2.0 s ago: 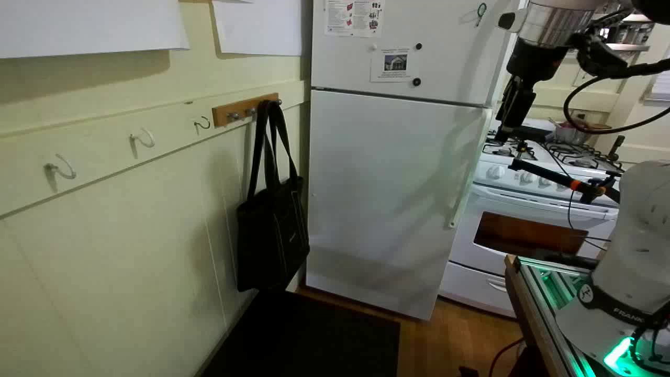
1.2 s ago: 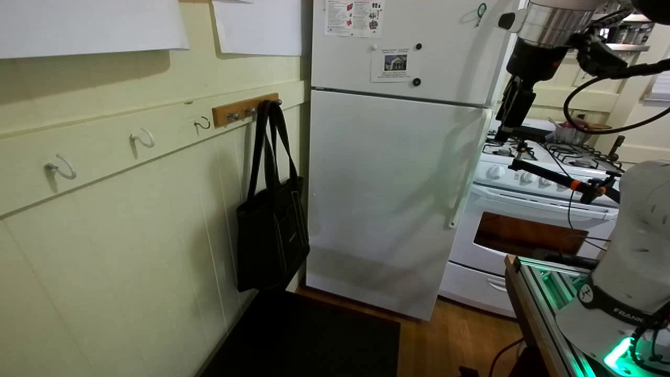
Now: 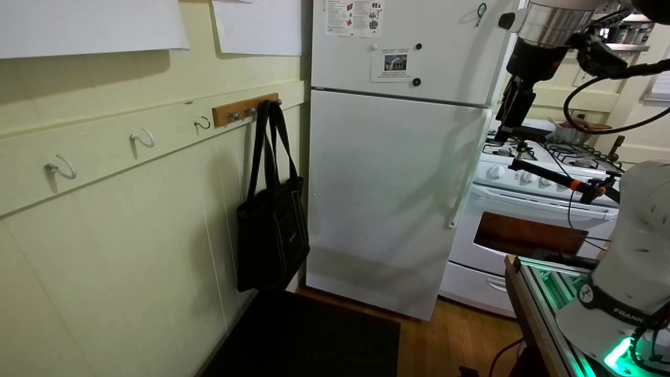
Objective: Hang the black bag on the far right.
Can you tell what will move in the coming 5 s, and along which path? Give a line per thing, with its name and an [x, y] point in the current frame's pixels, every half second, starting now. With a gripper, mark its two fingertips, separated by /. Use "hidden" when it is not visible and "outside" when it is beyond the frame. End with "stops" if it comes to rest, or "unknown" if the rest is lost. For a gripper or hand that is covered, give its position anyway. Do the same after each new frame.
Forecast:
gripper: [499, 120]/[498, 140] [499, 120]/[498, 140] [499, 120]/[498, 140] [499, 120]/[498, 140] [477, 117]/[474, 135] [430, 116]/[425, 132] [425, 116]/[420, 132] [413, 115]/[396, 130] [373, 119]/[354, 133] [343, 120]/[323, 132] [326, 120]/[305, 131]

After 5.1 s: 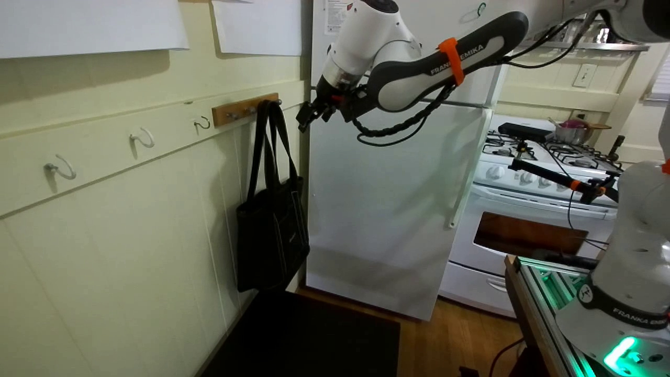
gripper: [323, 119]/[302, 130] [318, 119]/[296, 129] [316, 116]/[295, 127] [298, 121]/[276, 127] [291, 126]/[270, 133] [288, 132]/[268, 141] [280, 135]/[262, 147] [271, 132]/[252, 145] [266, 132]/[246, 145] stops

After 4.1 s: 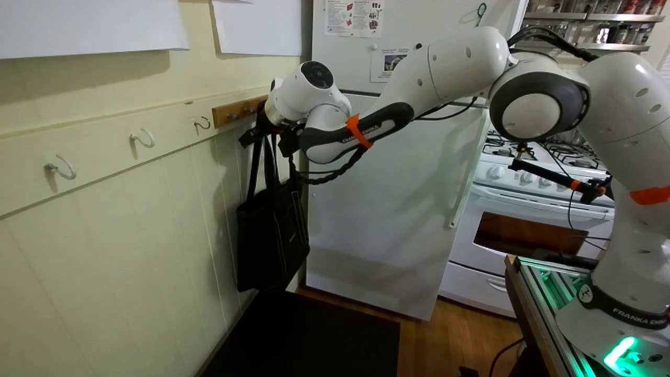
black tote bag: [272, 216] [271, 216] [271, 216] [270, 217] [271, 216] [271, 215] [271, 213] [275, 211] [286, 210] [294, 208] [296, 206]
gripper: [265, 132]/[244, 145] [261, 133]/[243, 143] [264, 131]/[242, 144] [260, 133]/[245, 142] [254, 133]/[252, 134] [255, 129]/[253, 130] [258, 121]/[257, 122] [262, 118]/[261, 120] [273, 119]/[272, 120] [280, 120]/[280, 121] [284, 119]/[283, 120]

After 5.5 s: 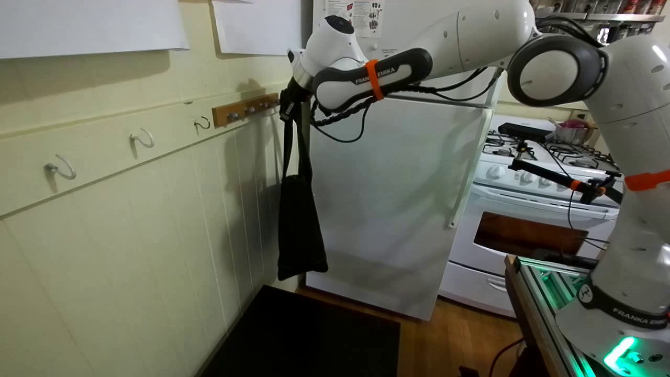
black tote bag: [299, 206] [296, 205] [290, 209] [289, 209] [288, 209] [286, 209] stops
gripper: [284, 118]/[283, 119] [283, 118]/[282, 119] [278, 123]/[277, 124] [278, 123]/[277, 124] [276, 124]/[276, 125] [275, 126]/[274, 127] [275, 127]/[272, 134] [277, 122]/[269, 137] stops

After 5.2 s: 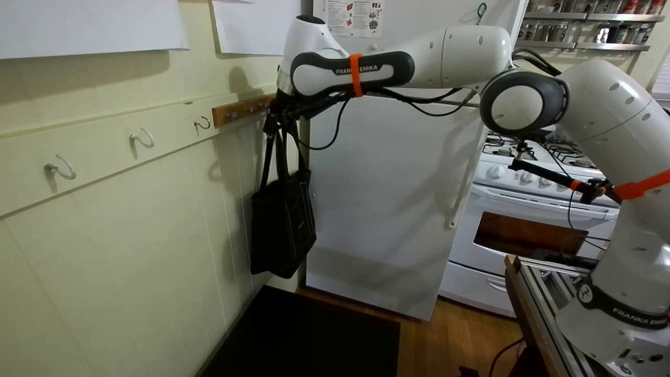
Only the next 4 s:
gripper: [288, 132]/[272, 142] [300, 141]/[283, 152] [314, 143]/[298, 154] [332, 149]/[316, 161] [344, 147]/[331, 161] [348, 137]/[336, 152] [352, 130]/[340, 146] stops

